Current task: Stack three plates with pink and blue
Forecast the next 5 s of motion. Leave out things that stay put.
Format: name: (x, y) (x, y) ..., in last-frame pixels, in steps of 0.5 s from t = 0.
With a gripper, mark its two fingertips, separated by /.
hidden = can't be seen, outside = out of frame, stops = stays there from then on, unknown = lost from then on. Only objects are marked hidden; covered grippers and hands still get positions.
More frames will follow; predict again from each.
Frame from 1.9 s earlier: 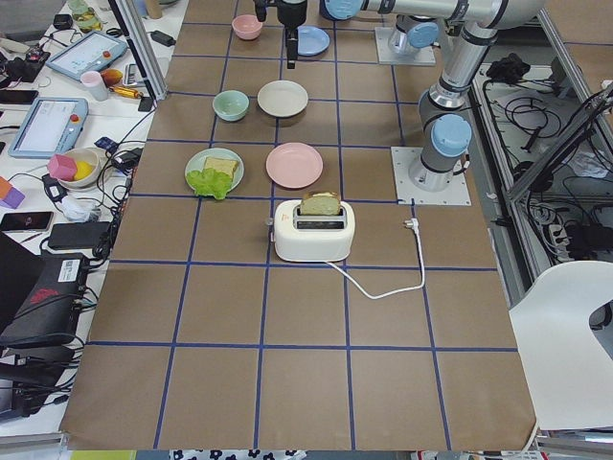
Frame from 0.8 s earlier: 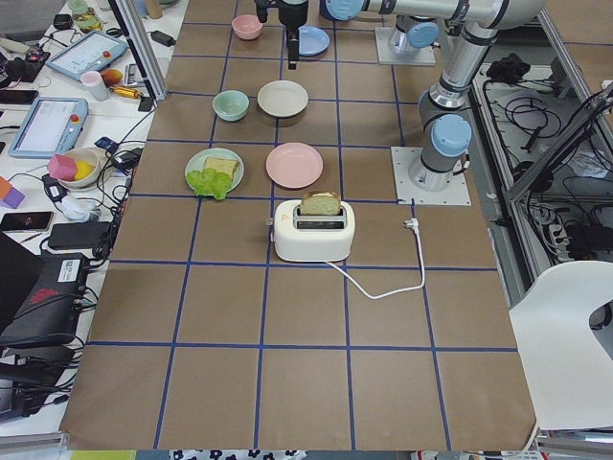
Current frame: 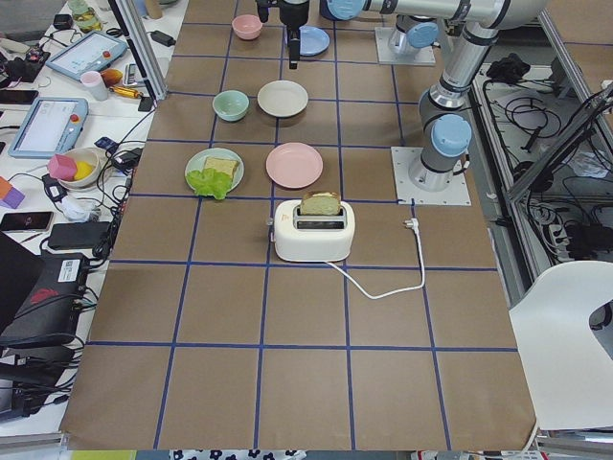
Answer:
pink plate: (294, 165) (294, 165) (294, 165) (294, 165) (295, 164) (295, 164) (292, 153) (290, 142) (285, 125) (280, 102) (280, 97)
robot's left gripper: (293, 69)/(291, 50) (293, 72)/(291, 53) (296, 97)/(295, 78) (297, 130)/(297, 112) (299, 147)/(299, 130) (299, 148)/(300, 138) (299, 144)/(299, 143) (296, 129)/(296, 128) (288, 101)/(288, 100) (282, 83)/(282, 82) (279, 74)/(278, 73)

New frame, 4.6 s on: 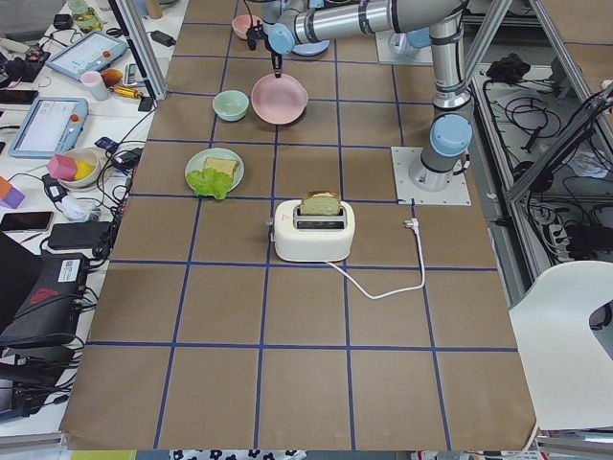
robot's left gripper: (280, 81)/(280, 80) (279, 73)/(279, 72) (282, 72)/(282, 71) (282, 75)/(280, 64) (269, 66)/(267, 49) (261, 62)/(259, 43) (265, 57)/(262, 35) (269, 56)/(265, 34) (284, 64)/(279, 43) (287, 68)/(285, 46) (287, 66)/(287, 45)
robot's right gripper: outside outside outside outside outside (295, 6)/outside (302, 21)/(301, 8) (305, 25)/(303, 14) (304, 27)/(303, 19) stops

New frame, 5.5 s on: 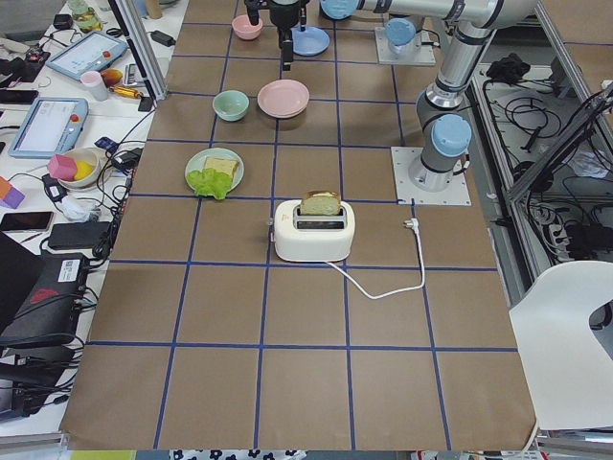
blue plate: (306, 40) (305, 37) (303, 34) (301, 31) (295, 32) (289, 34) (283, 36) (276, 52) (274, 65) (274, 76) (276, 82)
robot's right gripper: (305, 31)/(304, 28) (304, 31)/(304, 29) (303, 26)/(303, 25) (300, 17)/(300, 16) (299, 15)/(299, 14) (293, 17)/(294, 17) (288, 23)/(288, 22) (284, 35)/(284, 35) (280, 50)/(281, 50) (282, 60)/(283, 60) (286, 68)/(286, 67)

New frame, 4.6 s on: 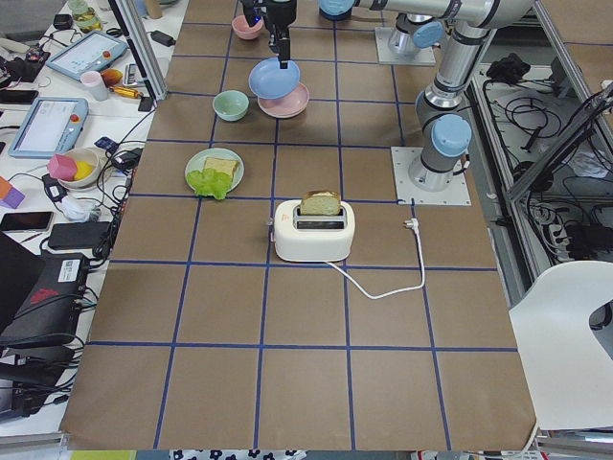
blue plate: (274, 78) (276, 83) (278, 88) (279, 91) (279, 92) (280, 93) stops
robot's right gripper: (283, 61)/(283, 61) (287, 69)/(287, 69) (288, 75)/(288, 75) (287, 75)/(288, 75) (287, 76)/(288, 76) (289, 78)/(289, 77) (288, 78)/(289, 76) (280, 74)/(285, 66) (264, 53)/(269, 44) (262, 32)/(267, 20) (274, 10)/outside

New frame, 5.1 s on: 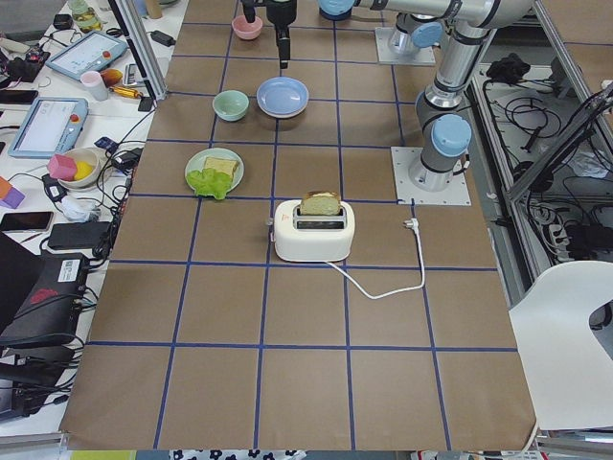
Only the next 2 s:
robot's right gripper: (278, 7)/outside (289, 5)/outside (295, 5)/outside stops

